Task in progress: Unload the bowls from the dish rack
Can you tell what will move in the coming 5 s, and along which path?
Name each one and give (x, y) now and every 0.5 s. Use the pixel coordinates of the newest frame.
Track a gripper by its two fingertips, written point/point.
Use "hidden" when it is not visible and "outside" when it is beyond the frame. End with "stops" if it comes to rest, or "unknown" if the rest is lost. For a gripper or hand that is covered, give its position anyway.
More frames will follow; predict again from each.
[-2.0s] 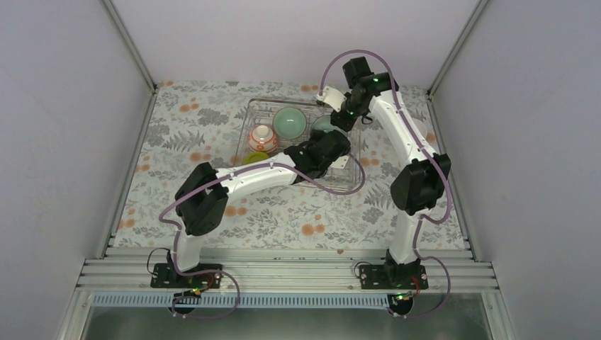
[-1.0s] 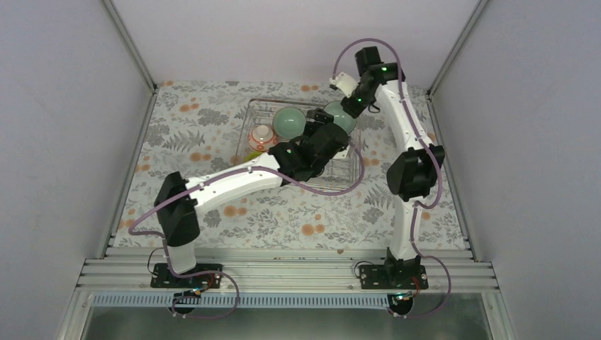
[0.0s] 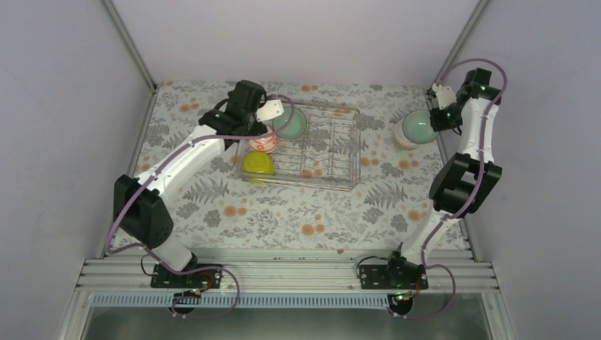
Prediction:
robot's left gripper: (246, 92)/(257, 122) (244, 97)/(257, 126) (244, 99)/(257, 128) (244, 104)/(258, 132) (245, 105)/(258, 133) (244, 110)/(257, 138) (244, 113)/(257, 140) (244, 113)/(257, 141) (243, 116)/(256, 143) (241, 110)/(257, 136) (200, 96)/(223, 118)
robot's right gripper: (432, 124)/(433, 124) (428, 120)/(429, 120) (424, 124)/(425, 124) (422, 126)/(423, 126) (420, 126)/(428, 125) (429, 123)/(430, 123) (429, 131)/(429, 131) (429, 127)/(429, 127) (428, 128)/(429, 128) (386, 110)/(397, 104) (310, 133)/(316, 122)

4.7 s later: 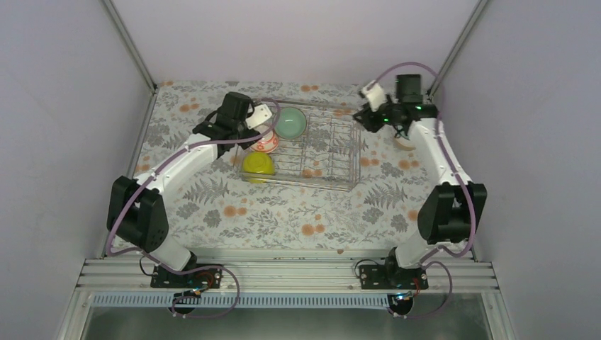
green bowl: (290, 123) (290, 123) (290, 123) (292, 121) (296, 120) (336, 78) (391, 97) (413, 122) stops
robot's left gripper: (235, 106)/(253, 131) (188, 97)/(214, 117) (185, 108)/(210, 126) (183, 111)/(208, 129) (183, 112)/(208, 129) (183, 110)/(209, 128) (185, 110)/(210, 127) (186, 116)/(211, 134) stops
robot's right gripper: (354, 117)/(364, 109) (299, 145)/(303, 133) (289, 147)/(291, 136) (290, 140)/(291, 134) (292, 135)/(292, 134) (306, 97)/(307, 95) (389, 102)/(390, 101) (405, 123)/(406, 122) (403, 133)/(404, 132) (401, 134)/(406, 130) (400, 120)/(411, 112)

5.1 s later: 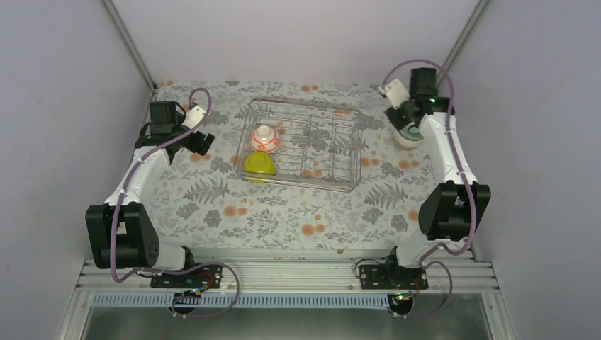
orange and white patterned bowl: (265, 139) (265, 139) (265, 139) (265, 139) (265, 139) (267, 138) (276, 135) (299, 104) (299, 98) (297, 98) (293, 102)
robot's left gripper: (188, 120)/(213, 137) (189, 120)/(214, 137) (189, 121)/(214, 138) (191, 127)/(215, 143) (191, 130)/(216, 145) (191, 130)/(216, 146) (202, 119)/(226, 137) (242, 107)/(258, 122) (276, 103)/(282, 112) (287, 107)/(288, 111) (284, 105)/(284, 107)
robot's right gripper: (389, 116)/(401, 108) (307, 116)/(316, 104) (270, 139)/(278, 124) (261, 142)/(269, 126) (260, 140)/(268, 125) (260, 134)/(264, 126) (269, 135)/(274, 127) (295, 99)/(302, 90) (297, 95)/(304, 86) (294, 96)/(301, 87) (291, 99)/(297, 90)

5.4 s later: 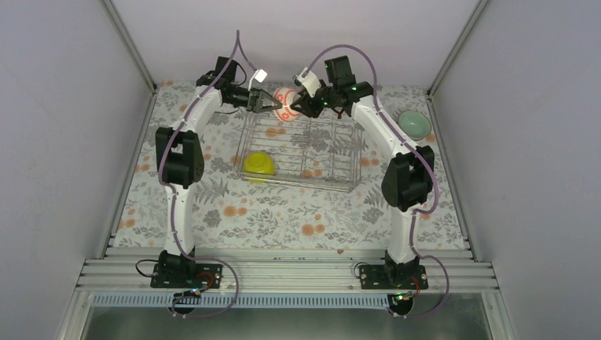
orange and white patterned bowl: (286, 103) (282, 103) (288, 105) (287, 116) (299, 122) (317, 122) (332, 122) (335, 119) (335, 115) (338, 110) (344, 103)
robot's left gripper: (282, 105)/(282, 106) (282, 105)/(282, 105) (294, 117)/(294, 118) (285, 126)/(286, 128) (299, 140)/(299, 142) (304, 149)/(303, 150) (323, 132)/(321, 133) (326, 129)/(325, 131) (326, 125)/(324, 126) (328, 123)/(323, 128) (339, 94)/(326, 122)
robot's right gripper: (291, 107)/(297, 99) (289, 113)/(294, 104) (303, 121)/(309, 112) (335, 107)/(348, 97) (346, 107)/(359, 98) (362, 105)/(375, 95) (350, 112)/(360, 103) (345, 112)/(355, 102) (340, 108)/(344, 105) (343, 108)/(343, 107) (349, 102)/(350, 101)

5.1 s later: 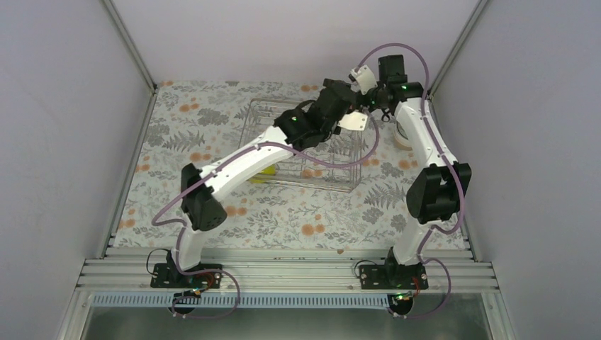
orange and white patterned bowl: (346, 101) (380, 91) (410, 103) (415, 116) (412, 120) stops
robot's left gripper: (341, 83)/(334, 115) (293, 79)/(304, 113) (241, 67)/(265, 90) (237, 86)/(259, 104) (237, 92)/(258, 108) (240, 94)/(260, 110) (242, 96)/(261, 111) (243, 98)/(262, 112) (242, 102)/(261, 116) stops
robot's right gripper: (355, 101)/(355, 100) (394, 87)/(395, 87) (426, 102)/(427, 102) (430, 116)/(430, 116) (425, 120)/(425, 120) (420, 119)/(431, 119) (426, 117)/(441, 116) (436, 125)/(436, 125) (433, 125)/(433, 125) (432, 124)/(433, 124) (418, 121)/(428, 119)

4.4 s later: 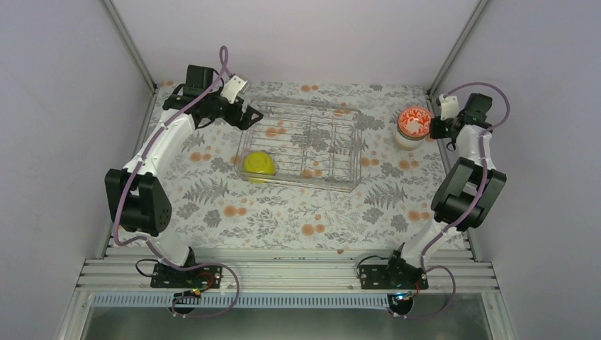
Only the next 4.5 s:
robot's left gripper: (242, 101)/(261, 116) (240, 101)/(260, 117) (210, 98)/(232, 111) (208, 115)/(229, 126) (209, 116)/(231, 126) (227, 110)/(248, 122) (229, 115)/(249, 126) (235, 116)/(254, 128) (237, 121)/(257, 132) (238, 121)/(258, 132)
robot's right gripper: (432, 124)/(433, 124) (424, 123)/(431, 122) (351, 117)/(364, 107) (281, 152)/(290, 136) (272, 158)/(280, 141) (268, 168)/(276, 153) (269, 166)/(279, 154) (270, 167)/(280, 160) stops

